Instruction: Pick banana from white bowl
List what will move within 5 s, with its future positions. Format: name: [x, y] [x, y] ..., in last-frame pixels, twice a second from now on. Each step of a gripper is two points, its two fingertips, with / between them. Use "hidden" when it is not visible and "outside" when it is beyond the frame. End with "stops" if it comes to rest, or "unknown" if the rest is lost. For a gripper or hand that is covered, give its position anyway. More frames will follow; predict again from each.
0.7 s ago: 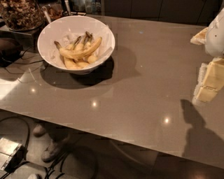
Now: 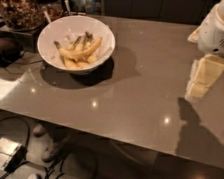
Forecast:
robot gripper: [192, 101]/[188, 89] [167, 83]/[164, 73] [156, 76]/[154, 66] [135, 60]/[134, 51] [123, 54]/[122, 45] [113, 53]/[112, 43] [98, 52]/[97, 42] [94, 52]/[94, 41] [89, 52]/[89, 42] [86, 55]/[86, 45] [86, 61]/[86, 49]

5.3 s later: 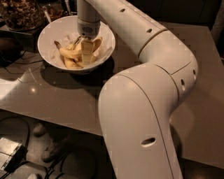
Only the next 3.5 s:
yellow banana: [79, 52] [79, 52] [79, 52] [83, 47] [87, 41] [87, 41] [91, 43] [95, 46]
robot gripper: [86, 65]/[86, 52] [86, 64]/[86, 53] [85, 61]/[86, 55] [87, 56]/[87, 50] [89, 51]/[90, 44] [89, 52]/[89, 44] [92, 56]/[93, 47] [95, 59]/[95, 50]

